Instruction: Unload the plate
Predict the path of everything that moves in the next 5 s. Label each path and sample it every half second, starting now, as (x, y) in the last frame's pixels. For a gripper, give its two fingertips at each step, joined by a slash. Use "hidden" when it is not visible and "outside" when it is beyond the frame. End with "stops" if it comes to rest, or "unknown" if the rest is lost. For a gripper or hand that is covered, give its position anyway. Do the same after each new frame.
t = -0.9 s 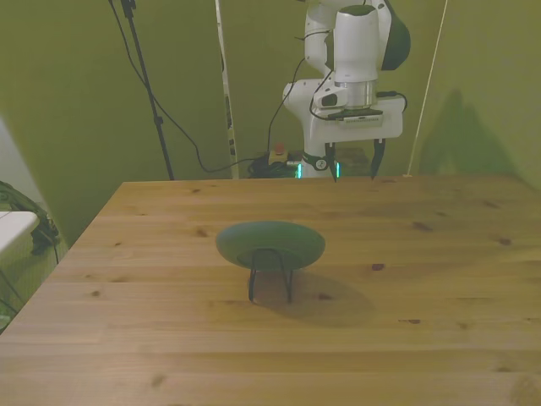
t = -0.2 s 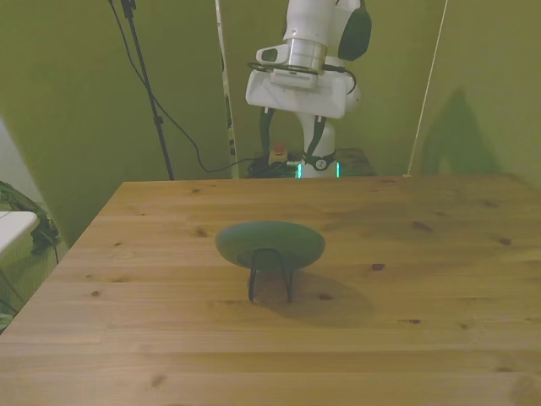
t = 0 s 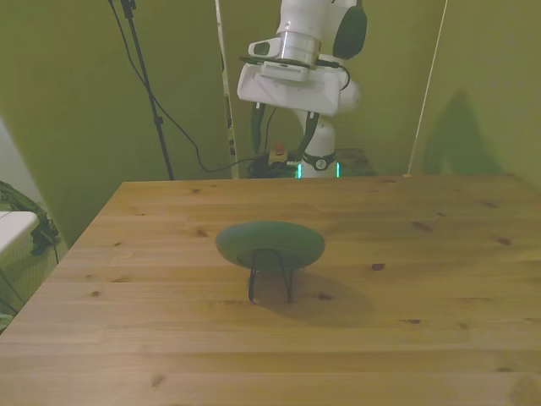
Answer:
gripper: (253, 150)/(291, 159) (190, 152)/(227, 164) (194, 164)/(234, 175) (206, 183)/(241, 192) (248, 205)/(286, 211) (274, 205)/(316, 212) (277, 189)/(317, 194) (250, 194)/(281, 201) (250, 219)/(284, 230) (260, 227)/(296, 237) (264, 229)/(292, 237)

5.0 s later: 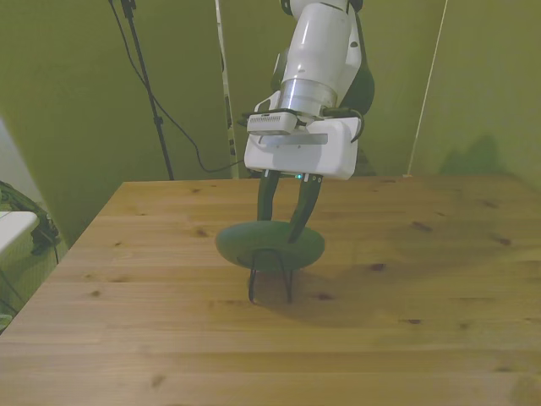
green plate: (270, 245) (269, 249) (259, 237) (249, 226) (266, 206) (313, 190) (321, 242) (329, 294) (333, 327) (333, 333) (333, 338)
black wire plate stand: (270, 275) (271, 277) (264, 276) (256, 275) (251, 275) stops
gripper: (264, 229)/(292, 237) (270, 231)/(288, 236) (277, 232)/(280, 233) (274, 223)/(275, 223) (289, 176)/(289, 176) (381, 168)/(381, 168) (424, 274)/(424, 274) (397, 322)/(397, 322) (383, 335)/(383, 335) (376, 329)/(396, 336) (431, 226)/(489, 227)

